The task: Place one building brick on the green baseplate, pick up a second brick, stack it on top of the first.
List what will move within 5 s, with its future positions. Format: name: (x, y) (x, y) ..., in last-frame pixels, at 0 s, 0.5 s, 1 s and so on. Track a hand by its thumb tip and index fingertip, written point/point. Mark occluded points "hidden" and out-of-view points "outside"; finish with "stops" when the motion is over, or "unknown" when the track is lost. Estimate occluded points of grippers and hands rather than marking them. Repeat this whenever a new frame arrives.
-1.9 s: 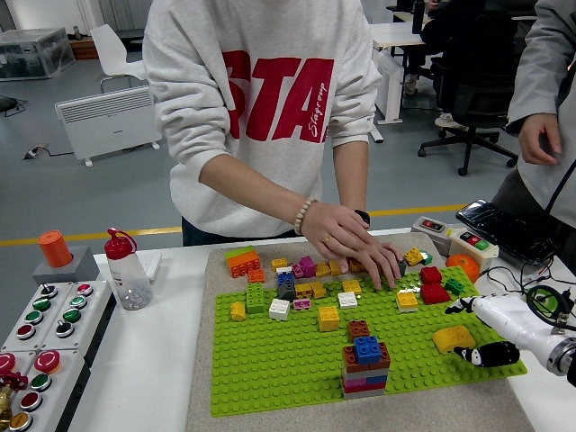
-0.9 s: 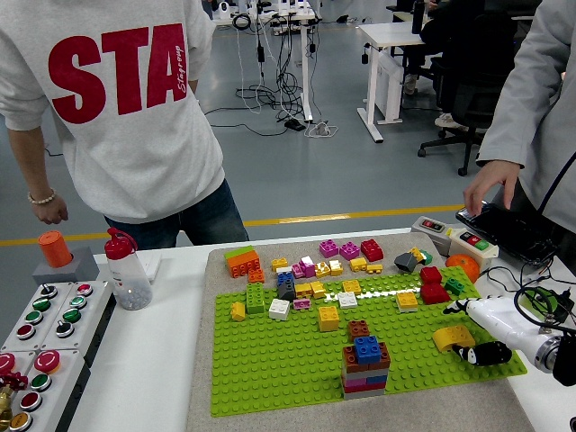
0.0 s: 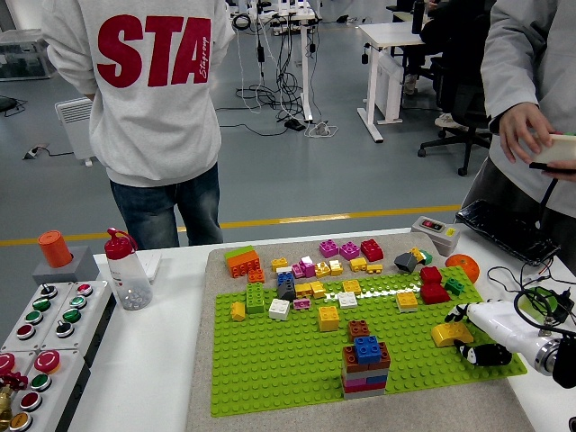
yellow curved brick: (452, 334) (452, 336) (451, 336) (451, 336) (451, 336) (451, 336) (452, 336) (452, 336) (452, 335) (450, 328) (446, 307)
white remote with red and green buttons: (555, 150) (518, 95) (501, 84) (503, 82) (502, 81) (507, 82) stops
white and black robot hand: (455, 342)/(445, 320) (455, 345)/(446, 323) (455, 331)/(446, 316) (452, 333)/(445, 313) (442, 346)/(438, 300) (442, 347)/(436, 309) (446, 349)/(441, 316) (448, 349)/(445, 322) (447, 345)/(446, 324) (444, 337)/(445, 316) (440, 316)/(441, 295)
human hand with bead bracelet on the left: outside outside outside outside (95, 217)/(90, 227) (121, 232)/(112, 240) (129, 228)/(126, 234) (133, 230)/(130, 235) (131, 232)/(127, 237) stops
human hand with black watch on the right: outside outside outside outside (238, 191)/(245, 191) (307, 217)/(328, 230) (323, 251)/(349, 268) (331, 265)/(358, 283) stops
human hand with grey jacket sleeve on the left: (553, 133)/(549, 145) (511, 77)/(506, 111) (497, 69)/(496, 100) (496, 67)/(496, 99) (501, 68)/(501, 100) (504, 69)/(506, 101) stops
human hand with grey jacket sleeve on the right: (572, 137)/(549, 165) (531, 82)/(509, 108) (504, 70)/(495, 95) (503, 67)/(496, 93) (509, 67)/(500, 93) (516, 67)/(503, 93) (515, 69)/(502, 94) (512, 70)/(502, 96) stops

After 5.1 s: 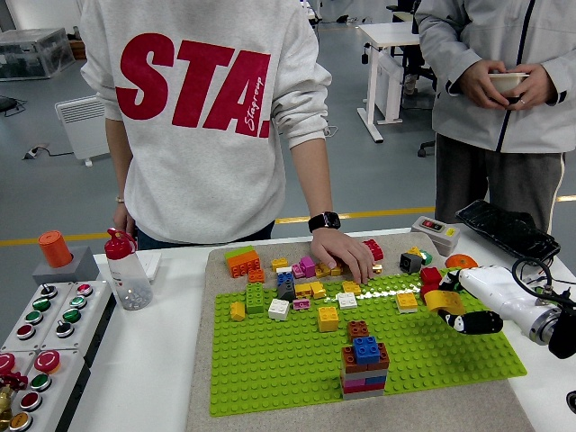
yellow curved brick: (445, 302) (424, 291) (401, 308) (390, 325) (375, 327) (362, 333) (364, 337) (365, 340) (358, 344) stops
white and black robot hand: (439, 311)/(440, 290) (419, 302)/(415, 279) (396, 321)/(392, 295) (386, 338)/(381, 312) (372, 340)/(367, 314) (360, 346)/(354, 320) (362, 350)/(355, 323) (361, 353)/(355, 327) (354, 357)/(349, 330) (352, 358)/(347, 331) (349, 357)/(344, 330)
human hand with grey jacket sleeve on the right: (509, 71)/(503, 95) (511, 71)/(509, 96) (510, 71)/(508, 96) (516, 70)/(513, 93) (514, 70)/(514, 91) (512, 71)/(510, 93) (511, 72)/(509, 95) (510, 73)/(508, 96) stops

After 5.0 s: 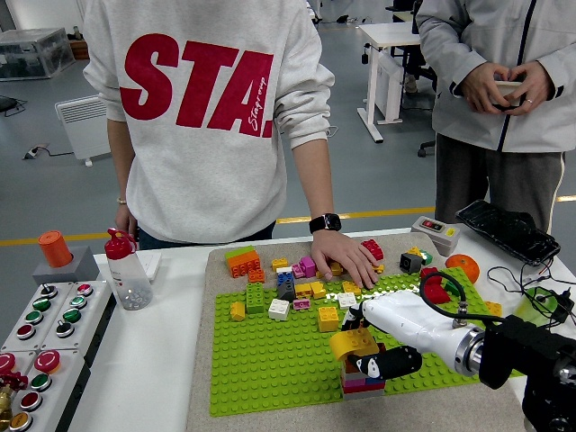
white remote with red and green buttons: (508, 91) (508, 91) (507, 92) (506, 92) (500, 91) (482, 89) (455, 83) (405, 83) (389, 89) (402, 87) (409, 87)
white and black robot hand: (349, 357)/(344, 330) (354, 355)/(348, 328) (358, 355)/(353, 328) (357, 355)/(352, 328) (358, 355)/(352, 328) (358, 356)/(353, 329) (358, 355)/(353, 328) (359, 355)/(355, 327) (358, 352)/(348, 324) (360, 353)/(349, 325) (364, 353)/(351, 325)
human hand with grey jacket sleeve on the left: (508, 77)/(508, 105) (507, 77)/(507, 105) (507, 78)/(506, 105) (506, 78)/(505, 105) (501, 78)/(500, 104) (484, 75)/(481, 100) (456, 69)/(452, 94) (409, 72)/(399, 93) (392, 77)/(384, 102) (404, 75)/(397, 98) (411, 74)/(403, 98)
human hand with grey jacket sleeve on the right: (510, 77)/(505, 98) (511, 77)/(506, 97) (511, 78)/(506, 98) (510, 78)/(504, 99) (505, 78)/(498, 98) (489, 74)/(479, 94) (465, 68)/(448, 87) (410, 72)/(397, 87) (395, 77)/(381, 95) (408, 75)/(395, 92) (415, 76)/(402, 93)

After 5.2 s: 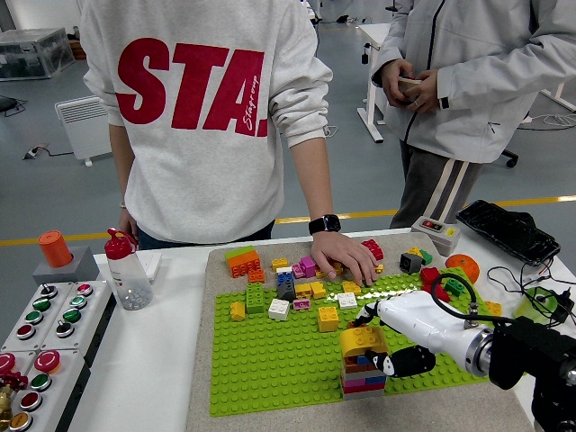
white remote with red and green buttons: (410, 88) (409, 90) (409, 91) (406, 90) (408, 89) (397, 113) (395, 127) (395, 132) (391, 136) (384, 139) (376, 140)
white and black robot hand: (366, 353)/(352, 325) (365, 352)/(352, 325) (367, 355)/(355, 324) (369, 353)/(355, 318) (370, 363)/(355, 321) (361, 360)/(351, 302) (370, 332)/(365, 265) (365, 301)/(360, 275) (347, 321)/(340, 317) (333, 344)/(326, 349) (336, 347)/(329, 351)
human hand with grey jacket sleeve on the left: (412, 75)/(404, 99) (410, 77)/(403, 100) (409, 78)/(402, 102) (407, 78)/(401, 102) (409, 77)/(401, 100) (397, 101)/(391, 125) (392, 119)/(389, 139) (390, 127)/(390, 146) (386, 132)/(389, 150) (377, 134)/(383, 153) (370, 135)/(376, 154)
human hand with grey jacket sleeve on the right: (416, 77)/(403, 94) (415, 77)/(403, 95) (414, 78)/(402, 96) (411, 78)/(400, 95) (413, 77)/(401, 95) (399, 100)/(393, 120) (393, 120)/(394, 138) (397, 127)/(396, 146) (392, 129)/(393, 149) (381, 131)/(384, 150) (373, 132)/(373, 151)

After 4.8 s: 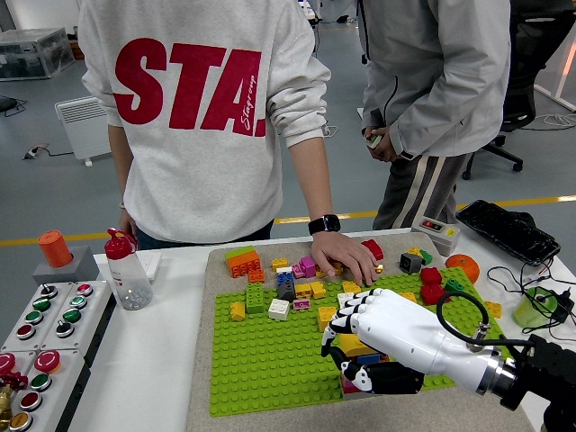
white and black robot hand: (331, 349)/(324, 354) (344, 344)/(337, 347) (347, 348)/(340, 351) (351, 350)/(344, 354) (355, 349)/(347, 352) (358, 347)/(351, 350) stops
human hand with bead bracelet on the left: (134, 237)/(130, 242) (134, 237)/(130, 242) (134, 237)/(130, 242) (126, 237)/(121, 244) (91, 244)/(83, 251) (56, 252)/(45, 259) outside outside outside outside outside
human hand with black watch on the right: (330, 274)/(360, 284) (330, 274)/(360, 284) (328, 271)/(360, 282) (335, 258)/(354, 268) (318, 221)/(312, 230) (270, 187)/(262, 199) outside outside outside outside outside
human hand with grey jacket sleeve on the left: (370, 135)/(376, 154) (370, 135)/(376, 154) (369, 136)/(376, 155) (368, 137)/(375, 156) (368, 137)/(375, 156) (367, 137)/(375, 155) (367, 136)/(375, 155) (367, 136)/(374, 155) (366, 137)/(374, 156) (365, 138)/(373, 157) (358, 135)/(365, 154)

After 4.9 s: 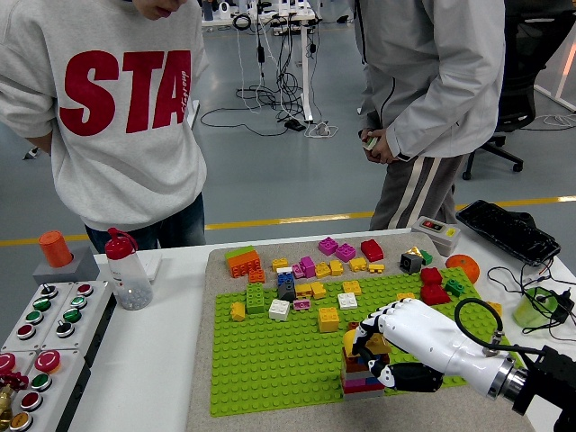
white remote with red and green buttons: (371, 143) (340, 131) (311, 117) (319, 100) (380, 128) (418, 129) (405, 122) (379, 107) (371, 100) stops
white and black robot hand: (362, 349)/(354, 352) (362, 349)/(356, 354) (361, 350)/(354, 354) (357, 315)/(350, 320) (402, 252)/(388, 249) (483, 222)/(463, 190) (552, 227)/(525, 199) (569, 251)/(544, 236) (570, 262)/(545, 254) (563, 265)/(537, 258) (559, 269)/(533, 262)
human hand with grey jacket sleeve on the left: (364, 139)/(372, 158) (335, 122)/(339, 139) outside (292, 86)/(290, 100) (270, 55)/(249, 58) (303, 74)/(291, 79) (311, 118)/(308, 127) (385, 76)/(382, 94) (418, 62)/(414, 82) (418, 65)/(413, 84) (412, 67)/(408, 85)
human hand with grey jacket sleeve on the right: (368, 134)/(371, 154) (337, 122)/(337, 139) outside (320, 93)/(320, 109) (377, 120)/(385, 134) (416, 123)/(424, 137) (402, 115)/(411, 127) (376, 97)/(380, 110) (368, 89)/(371, 102) stops

